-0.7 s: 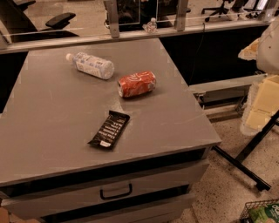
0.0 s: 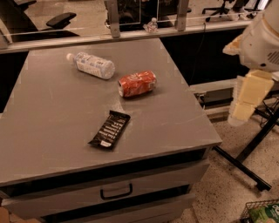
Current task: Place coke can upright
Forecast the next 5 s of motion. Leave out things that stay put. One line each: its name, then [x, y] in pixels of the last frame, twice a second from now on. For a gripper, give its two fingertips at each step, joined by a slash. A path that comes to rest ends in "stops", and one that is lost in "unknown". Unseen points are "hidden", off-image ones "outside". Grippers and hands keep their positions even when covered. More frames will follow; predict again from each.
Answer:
red coke can: [137, 84] [137, 84] [137, 84] [137, 84] [137, 84] [137, 84] [137, 84] [136, 83] [140, 75] [148, 65] [155, 57]
robot gripper: [234, 122]/[225, 51] [213, 112]/[199, 49] [192, 101]/[173, 46] [172, 100]/[151, 49] [158, 102]/[137, 55] [148, 104]/[129, 60] [140, 100]/[127, 68] [133, 92]/[128, 73] [135, 81]/[132, 66] [142, 69]/[140, 56] [151, 59]/[149, 48]

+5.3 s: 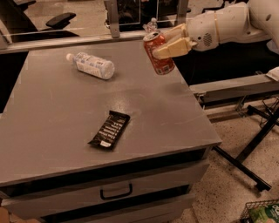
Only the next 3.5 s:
red coke can: [159, 53] [157, 59] [153, 64] [150, 67] [150, 71] [149, 74] stops
robot gripper: [155, 54]/[153, 44] [154, 60]/[153, 49] [150, 66]/[150, 54] [148, 70]/[149, 58] [148, 73]/[148, 61] [147, 77]/[148, 64] [153, 88]/[160, 60] [159, 97]/[172, 56]

